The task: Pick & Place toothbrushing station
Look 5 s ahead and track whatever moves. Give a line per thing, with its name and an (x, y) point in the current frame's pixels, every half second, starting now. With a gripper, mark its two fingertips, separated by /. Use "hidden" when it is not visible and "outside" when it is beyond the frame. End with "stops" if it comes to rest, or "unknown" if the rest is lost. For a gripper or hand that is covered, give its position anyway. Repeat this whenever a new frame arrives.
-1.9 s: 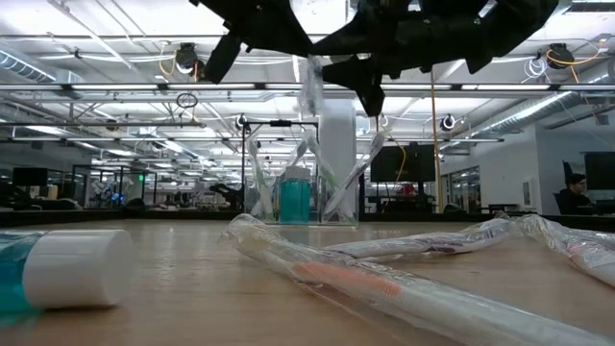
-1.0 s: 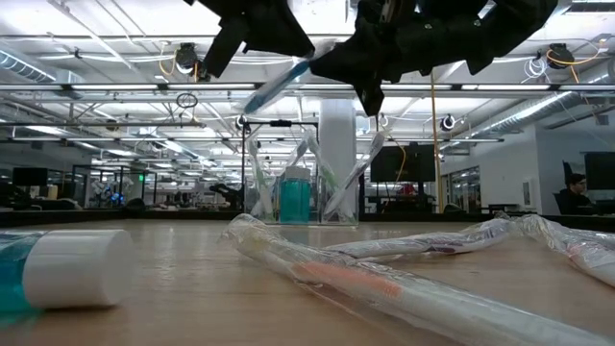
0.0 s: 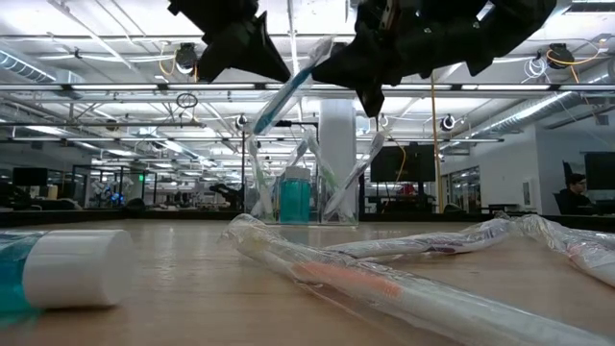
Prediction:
wrapped blue toothbrush: (291, 86) (299, 104) (299, 105) (300, 106) (300, 104) (296, 96) (293, 97) (290, 106) (284, 93) (286, 104) (278, 124)
robot's left gripper: (290, 77)/(290, 79) (274, 100)/(276, 107) (260, 48)/(257, 41) (298, 82)/(298, 67) (308, 88)/(309, 74) (305, 97)/(307, 86) (305, 96)/(305, 94) (302, 105)/(302, 104) (294, 87)/(295, 87) (292, 101)/(293, 101) (288, 118)/(289, 118)
robot's right gripper: (314, 78)/(314, 78) (318, 94)/(318, 94) (318, 93)/(318, 93) (317, 97)/(317, 97) (316, 94)/(316, 94) (312, 80)/(312, 80) (312, 81)/(312, 81) (316, 93)/(317, 96) (318, 99)/(321, 103) (320, 104)/(323, 108) (321, 105)/(323, 109)

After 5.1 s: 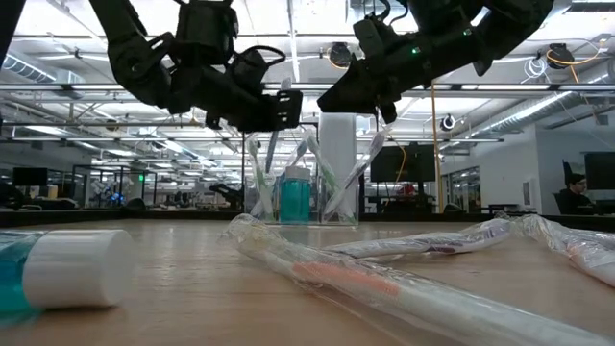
wrapped blue toothbrush: (276, 127) (266, 149) (260, 159) (262, 164) (264, 167) stops
robot's left gripper: (283, 125)/(284, 125) (273, 147)/(275, 147) (266, 158)/(269, 158) (263, 168)/(267, 168) (268, 173)/(275, 173) (258, 152)/(273, 151) (253, 128)/(266, 126) stops
robot's right gripper: (321, 105)/(323, 109) (321, 105)/(323, 109) (321, 105)/(323, 109) (321, 106)/(324, 110) (322, 108)/(324, 111) (324, 114)/(327, 117) (354, 126)/(355, 127) (459, 158)/(457, 162) (482, 180)/(481, 183) (529, 150)/(528, 158) (530, 176)/(534, 181)

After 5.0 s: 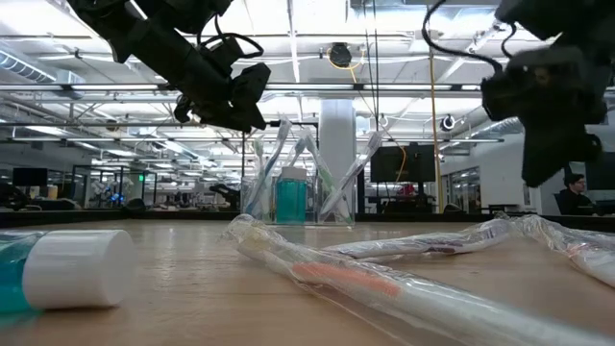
wrapped blue toothbrush: (580, 235) (580, 235) (580, 235) (580, 235) (573, 235) (565, 230) (459, 152) (385, 70) (335, 110) (335, 138) (332, 159)
robot's right gripper: (530, 176)/(534, 181) (544, 207)/(550, 209) (533, 206)/(536, 208) (524, 206)/(542, 213) (504, 227)/(519, 240) (503, 228)/(505, 230) (404, 96)/(404, 96) (388, 17)/(388, 17) (328, 76)/(328, 76) (334, 112)/(334, 112) (333, 126)/(337, 125)

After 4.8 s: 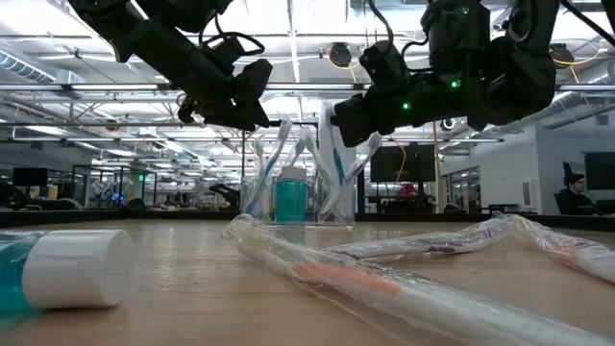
wrapped blue toothbrush: (335, 156) (328, 164) (320, 172) stops
wrapped orange toothbrush: (399, 291) (399, 291) (399, 291) (399, 291) (399, 291) (399, 291) (399, 291) (399, 291) (404, 292) (387, 291) (332, 268)
robot's left gripper: (256, 128)/(270, 124) (257, 128)/(270, 124) (266, 123)/(279, 117) (314, 39)/(313, 22) (313, 39)/(310, 21) (258, 157)/(241, 147) (271, 210)/(250, 199) (259, 223)/(233, 217) (256, 247)/(224, 243) (248, 252)/(241, 251) (241, 198)/(240, 198)
robot's right gripper: (335, 122)/(336, 122) (331, 139)/(340, 135) (351, 92)/(359, 89) (384, 70)/(390, 73) (386, 76)/(392, 78) (390, 85)/(395, 87) stops

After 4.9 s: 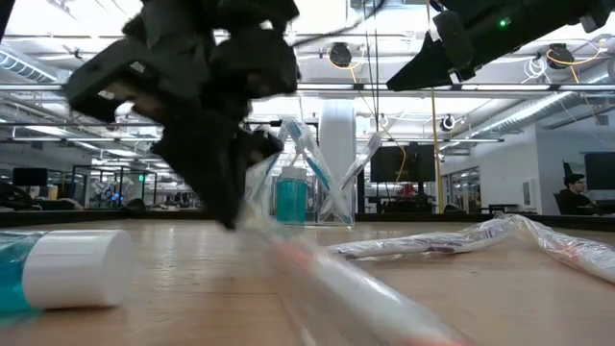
wrapped orange toothbrush: (338, 286) (306, 194) (274, 101) (264, 104) (269, 150) (273, 167) stops
robot's left gripper: (236, 227)/(235, 227) (248, 92)/(248, 92) (257, 33)/(257, 33) (258, 61)/(258, 61) (266, 101)/(266, 101) (269, 132)/(269, 132) (264, 123)/(267, 130) (259, 95)/(262, 96) (201, 61)/(183, 35) (214, 99)/(199, 55) (157, 217)/(104, 193)
robot's right gripper: (389, 85)/(395, 87) (389, 85)/(395, 87) (389, 85)/(395, 87) (389, 85)/(395, 87) (389, 85)/(395, 87) (389, 85)/(395, 87) (389, 85)/(395, 87) (389, 85)/(395, 87) (390, 85)/(395, 87) (389, 85)/(396, 89) (398, 104)/(406, 109)

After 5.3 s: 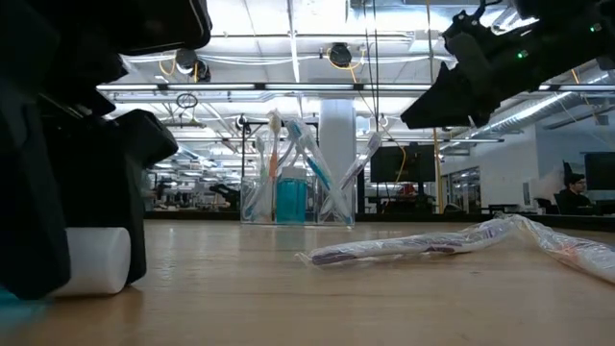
blue mouthwash bottle with white cap: (54, 263) (52, 258) (211, 69) (270, 93) (313, 63) (316, 45) (309, 37) (307, 28) stops
robot's left gripper: (142, 284)/(67, 292) (118, 281)/(86, 283) (282, 28)/(289, 20) (286, 85)/(295, 84) (334, 41)/(342, 38) (327, 51)/(333, 46) (313, 26)/(315, 19) outside outside outside (324, 1)/outside
robot's right gripper: (403, 117)/(409, 123) (399, 104)/(405, 111) (402, 112)/(407, 117) (401, 110)/(406, 115) (400, 107)/(404, 110) (400, 106)/(404, 110) (382, 64)/(383, 77) (348, 29)/(344, 54) (296, 34)/(300, 59) (297, 42)/(299, 55) (297, 46)/(299, 59)

